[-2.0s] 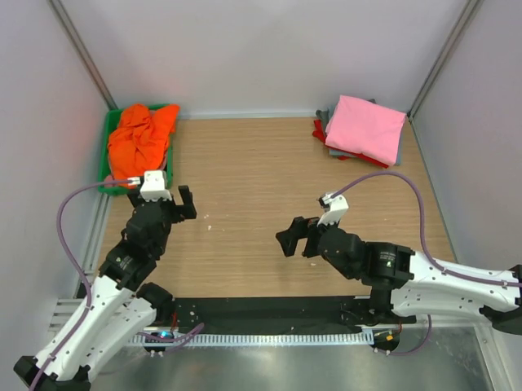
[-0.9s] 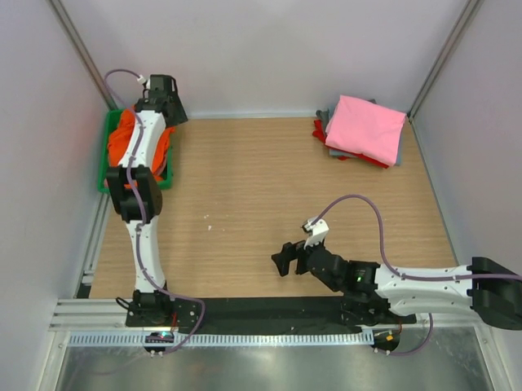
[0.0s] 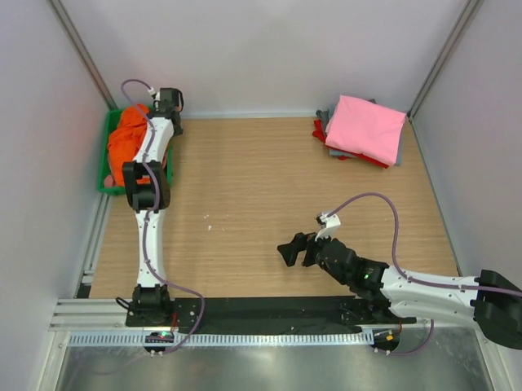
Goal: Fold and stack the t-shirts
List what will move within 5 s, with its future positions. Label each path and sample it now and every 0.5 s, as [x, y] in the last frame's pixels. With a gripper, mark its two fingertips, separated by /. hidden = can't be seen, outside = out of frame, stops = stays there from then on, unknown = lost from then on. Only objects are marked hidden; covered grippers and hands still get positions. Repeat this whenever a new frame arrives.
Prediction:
orange t-shirt: [140, 142] [139, 141] [137, 140] [141, 142] [141, 142] [142, 140] [145, 137] [168, 130] [214, 164] [248, 189] [248, 189]
robot's left gripper: [165, 136]/[172, 135] [165, 133]/[169, 132] [163, 127]/[166, 126] [152, 117]/[162, 114] [151, 121]/[166, 116] [155, 127]/[170, 122] [163, 127]/[163, 127] [197, 73]/[197, 73] [197, 181]/[227, 185] [186, 217]/[215, 216] [228, 254]/[251, 254]
robot's right gripper: [279, 246]/[301, 240] [278, 245]/[301, 239] [278, 245]/[300, 239] [278, 245]/[300, 239] [278, 245]/[300, 239] [278, 244]/[301, 239] [279, 244]/[301, 239] [282, 244]/[303, 239] [303, 227]/[324, 226] [298, 232]/[325, 232] [306, 225]/[334, 229]

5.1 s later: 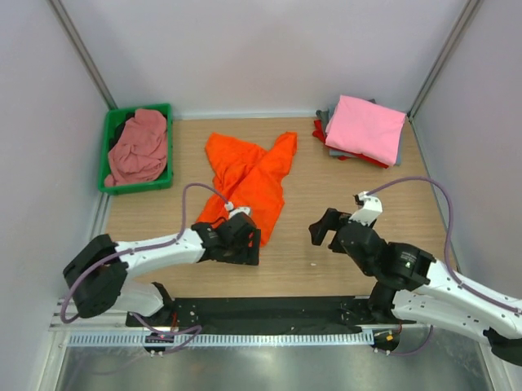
orange t-shirt: [248, 189] [249, 189] [261, 195] [285, 207] [285, 207] [285, 207] [284, 207] [274, 204] [273, 204] [270, 203] [269, 203]
robot's left gripper: [235, 258]/[257, 260] [257, 255]/[259, 256] [321, 248]/[322, 248] [291, 256]/[319, 276] [199, 235]/[226, 232] [215, 231]/[234, 226] [234, 214]/[234, 214] [212, 160]/[232, 161] [191, 207]/[221, 211] [190, 224]/[206, 221] [199, 215]/[215, 208]
robot's right gripper: [311, 226]/[339, 231] [321, 232]/[349, 238] [351, 215]/[376, 228] [373, 211]/[399, 228] [310, 236]/[340, 242] [304, 249]/[333, 256] [299, 250]/[328, 255] [303, 246]/[332, 252] [300, 251]/[328, 256] [292, 255]/[320, 259] [291, 256]/[319, 258]

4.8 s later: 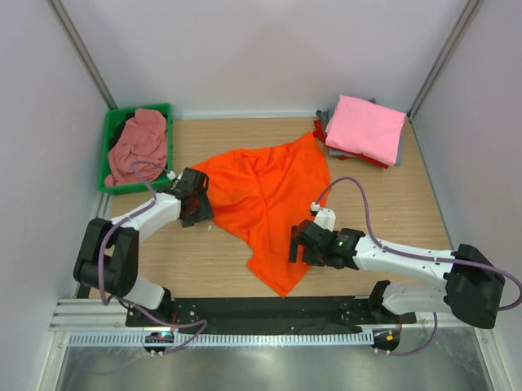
orange t-shirt: [270, 203] [268, 203] [266, 204] [266, 204] [266, 204] [266, 204] [266, 204] [267, 204] [264, 204] [260, 213] [259, 217]
robot's left gripper: [195, 223]/[209, 218] [205, 201]/[206, 201] [204, 204]/[213, 205] [195, 228]/[221, 231] [202, 237]/[212, 235] [190, 238]/[206, 230] [198, 231]/[213, 221] [211, 214]/[215, 212] [206, 220]/[206, 220] [190, 230]/[191, 230] [188, 232]/[188, 232]
robot's right gripper: [291, 256]/[320, 258] [291, 257]/[319, 258] [289, 251]/[317, 253] [292, 253]/[320, 256] [287, 262]/[316, 262] [276, 267]/[305, 263] [277, 266]/[306, 262] [275, 267]/[304, 263] [274, 269]/[302, 265] [275, 290]/[303, 285] [275, 309]/[304, 304]

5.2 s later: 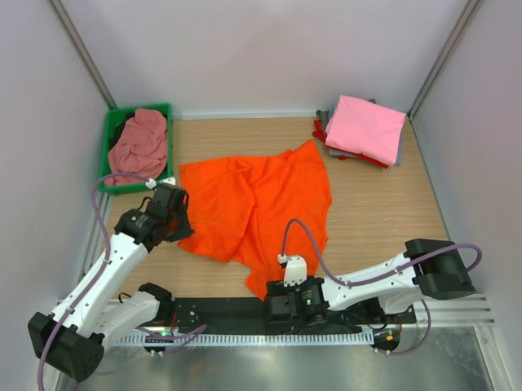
orange t-shirt: [259, 217] [258, 218] [251, 223] [251, 226] [262, 216] [274, 205] [266, 195] [263, 210] [274, 231] [275, 238] [263, 233]
robot's left gripper: [189, 232]/[189, 232] [188, 231]/[188, 231] [169, 207]/[169, 207] [124, 196]/[124, 196] [128, 188]/[128, 188] [139, 179]/[139, 179] [161, 181]/[161, 181] [144, 200]/[144, 200] [122, 207]/[122, 207] [192, 177]/[192, 177] [160, 182]/[187, 171]
robot's right gripper: [274, 309]/[301, 305] [275, 308]/[275, 308] [305, 250]/[305, 250] [385, 190]/[385, 190] [337, 148]/[338, 148] [400, 123]/[400, 123] [348, 130]/[348, 130] [421, 132]/[422, 132] [480, 150]/[481, 150] [313, 144]/[313, 144] [296, 132]/[325, 128]

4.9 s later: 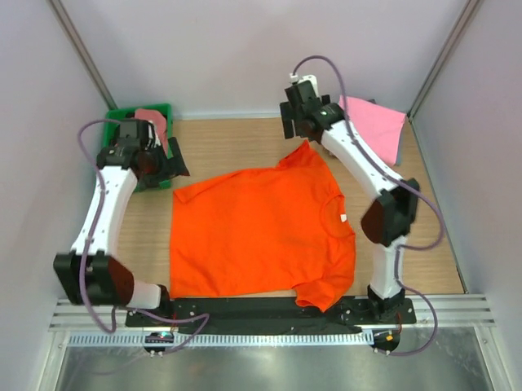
orange t-shirt: [263, 233] [263, 233] [263, 233] [263, 233] [263, 233] [263, 232] [262, 231] [262, 231] [262, 229] [266, 219] [270, 210]
robot's left gripper: [162, 185]/[188, 174] [177, 218]/[199, 208] [176, 205]/[187, 198] [179, 202]/[187, 196] [183, 198]/[186, 196] [178, 176]/[180, 175] [164, 171]/[184, 156] [172, 199]/[195, 186] [192, 207]/[212, 196] [201, 193]/[220, 182] [204, 169]/[223, 159]
robot's right gripper: [294, 131]/[322, 127] [291, 175]/[307, 174] [287, 229]/[303, 227] [281, 238]/[296, 234] [279, 236]/[294, 232] [279, 237]/[294, 233] [280, 235]/[295, 232] [285, 182]/[306, 183] [290, 172]/[305, 172] [284, 157]/[298, 157] [282, 143]/[298, 143]

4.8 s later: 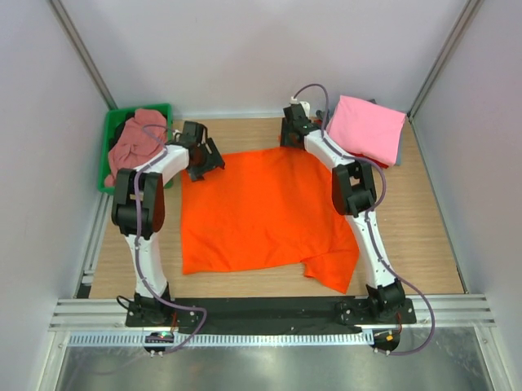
orange t-shirt: [270, 210] [270, 210] [270, 209] [270, 209] [270, 209] [270, 209] [269, 208] [269, 207] [268, 206] [266, 208] [260, 206]
robot's left gripper: [205, 178]/[223, 167] [194, 165]/[216, 155] [184, 246]/[206, 235] [181, 276]/[200, 261] [185, 270]/[193, 262] [188, 258]/[188, 258] [185, 254]/[185, 254] [184, 252]/[184, 252] [184, 249]/[184, 249] [184, 249]/[184, 249] [189, 248]/[189, 248]
robot's right gripper: [285, 144]/[299, 145] [280, 144]/[300, 145] [286, 208]/[311, 205] [301, 236]/[326, 236] [306, 241]/[331, 242] [323, 265]/[346, 270] [324, 284]/[342, 289] [324, 283]/[337, 287] [332, 281]/[332, 282] [335, 272]/[335, 272] [330, 243]/[330, 243]

